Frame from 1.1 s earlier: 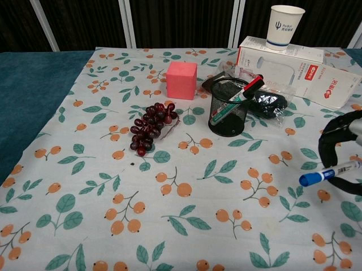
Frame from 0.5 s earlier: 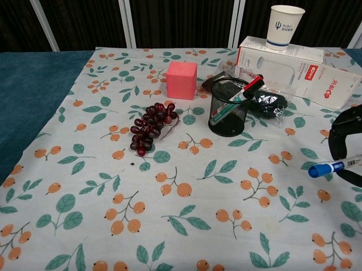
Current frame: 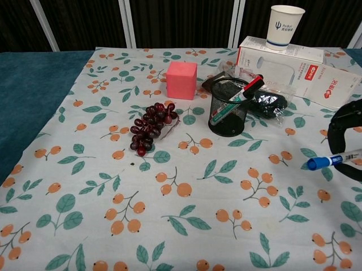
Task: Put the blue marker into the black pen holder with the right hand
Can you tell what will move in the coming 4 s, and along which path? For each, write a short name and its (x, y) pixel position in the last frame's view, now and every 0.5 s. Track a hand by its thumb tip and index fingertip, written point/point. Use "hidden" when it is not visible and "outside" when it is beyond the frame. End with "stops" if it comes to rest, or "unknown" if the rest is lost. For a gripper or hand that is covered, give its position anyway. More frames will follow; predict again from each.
blue marker: (337, 159) (295, 108) (242, 51) (213, 51) (216, 50) (225, 60) (229, 79) (226, 99) (226, 99)
right robot hand: (337, 165)/(338, 152) (295, 119)/(298, 106) (238, 60)/(249, 49) (209, 59)/(219, 49) (212, 58)/(223, 49) (221, 66)/(230, 58) (231, 70)/(240, 56) (251, 72)/(265, 37) (273, 78)/(292, 26)

